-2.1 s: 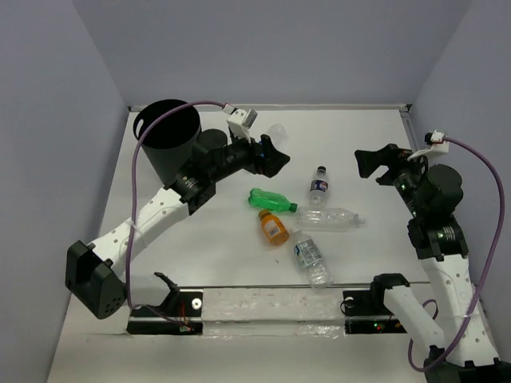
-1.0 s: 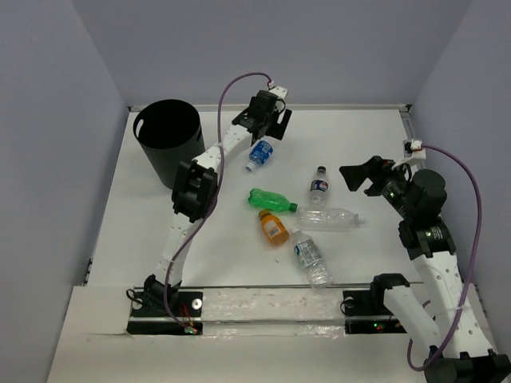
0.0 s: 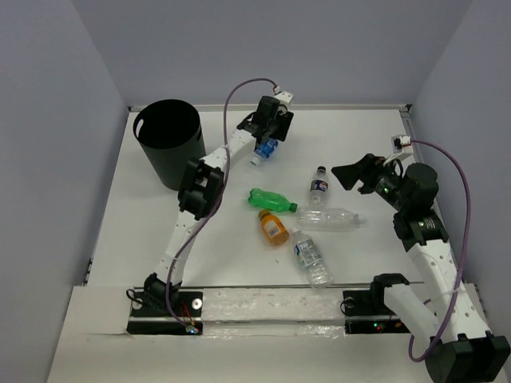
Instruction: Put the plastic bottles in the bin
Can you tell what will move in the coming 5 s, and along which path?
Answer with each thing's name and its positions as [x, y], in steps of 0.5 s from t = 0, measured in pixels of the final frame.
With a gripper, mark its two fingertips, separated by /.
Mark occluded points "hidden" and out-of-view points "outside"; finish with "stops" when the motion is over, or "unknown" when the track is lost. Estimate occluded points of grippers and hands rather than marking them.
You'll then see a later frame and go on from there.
bottle with bright blue label: [270, 143] [209, 69] [157, 89] [168, 121] [166, 132] hidden [159, 144] [161, 140] [159, 142] [158, 141] [165, 136]
green bottle: [271, 201] [271, 201] [271, 201] [271, 201] [271, 201] [272, 200] [269, 181] [238, 116] [199, 82] [177, 107] hidden
robot's left gripper: [273, 126]/[286, 132] [157, 18]/[184, 18] [146, 77]/[164, 72] [142, 91]/[170, 82] [151, 84]/[178, 77] [198, 169]/[221, 166] [195, 181]/[219, 180] [177, 155]/[205, 159] [165, 156]/[193, 162] [162, 171]/[189, 174] [192, 184]/[217, 187]
robot's right gripper: [332, 167]/[349, 167] [314, 176]/[328, 171] [286, 196]/[300, 186] [269, 188]/[287, 177] [269, 202]/[284, 187] [263, 201]/[276, 186] [257, 191]/[265, 181] [227, 127]/[240, 117] [188, 52]/[198, 44] [166, 88]/[178, 83] [180, 96]/[199, 89]

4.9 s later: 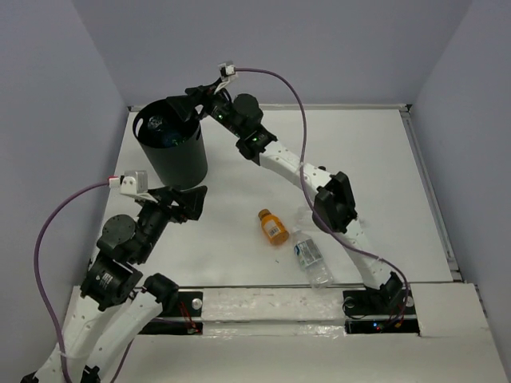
bottle with bright blue label: [164, 133] [168, 148] [168, 148] [168, 148] [168, 148] [168, 148] hidden hidden hidden hidden hidden
orange bottle: [273, 227] [273, 227] [273, 227] [264, 206] [253, 181] [238, 151] hidden [182, 131] [180, 134] [178, 138] [177, 140]
small bottle with black cap: [319, 188] [319, 188] [319, 188] [318, 187] [318, 186] [313, 176] [297, 144] [264, 122] [232, 124] [200, 127] [180, 133]
robot's left gripper: [182, 183]/[208, 185] [238, 218]/[260, 218] [254, 223]/[277, 220] [257, 222]/[281, 219] [249, 212]/[268, 210] [197, 113]/[221, 104] [142, 105]/[166, 94] [135, 101]/[165, 85] [149, 161]/[174, 152] [171, 192]/[195, 185] [177, 191]/[201, 186]
robot's right gripper: [168, 95]/[187, 87] [294, 102]/[318, 102] [321, 163]/[347, 165] [313, 177]/[338, 179] [307, 177]/[329, 179] [309, 176]/[324, 177] [308, 140]/[324, 140] [239, 104]/[253, 97] [176, 94]/[189, 86] [159, 101]/[172, 93] [157, 108]/[178, 95]

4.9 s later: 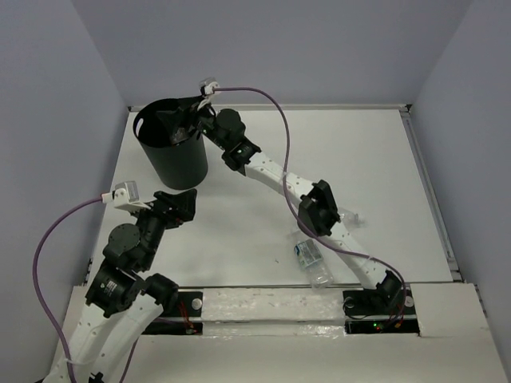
clear unlabelled bottle: [329, 219] [329, 219] [329, 219] [329, 219] [329, 219] [272, 171] [202, 112] [162, 95] [156, 110] [168, 117] [172, 118]
water bottle with blue, green and white label: [311, 259] [311, 259] [311, 259] [311, 259] [311, 259] [311, 259] [311, 259] [311, 259] [311, 259] [311, 258] [287, 218]
robot's left gripper: [173, 194]/[196, 187] [226, 183]/[249, 185] [314, 183]/[335, 205] [335, 195]/[345, 221] [330, 207]/[336, 231] [305, 168]/[316, 184] [208, 73]/[232, 76] [136, 96]/[157, 86] [143, 109]/[164, 99] [146, 105]/[172, 94] [140, 102]/[170, 96]
robot's right gripper: [157, 110]/[178, 98] [240, 97]/[265, 88] [351, 138]/[381, 142] [390, 153]/[420, 160] [382, 157]/[413, 163] [380, 161]/[410, 166] [315, 203]/[340, 199] [288, 238]/[312, 230] [288, 238]/[312, 230] [289, 243]/[314, 235] [294, 244]/[311, 238]

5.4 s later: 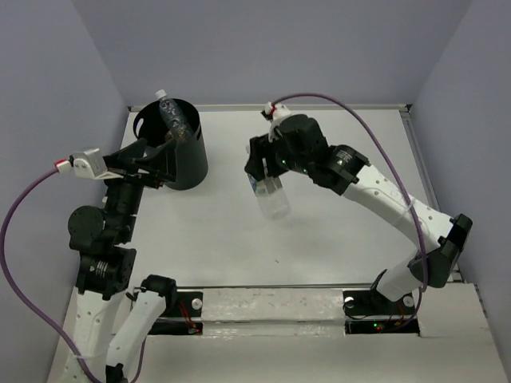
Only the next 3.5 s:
water bottle with blue, green and white label: [266, 184] [194, 107] [171, 105] [171, 117] [176, 123] [179, 123] stops
robot's left gripper: [145, 136]/[175, 136] [129, 149]/[159, 150] [128, 157]/[156, 156] [129, 156]/[157, 154] [133, 152]/[162, 149] [127, 149]/[156, 144] [132, 145]/[161, 141] [162, 155]/[190, 161]
robot's right gripper: [247, 167]/[265, 159] [171, 78]/[189, 69] [162, 89]/[177, 83] [161, 105]/[176, 98] [158, 116]/[179, 105] [163, 86]/[187, 73] [217, 127]/[242, 111] [338, 169]/[362, 159]

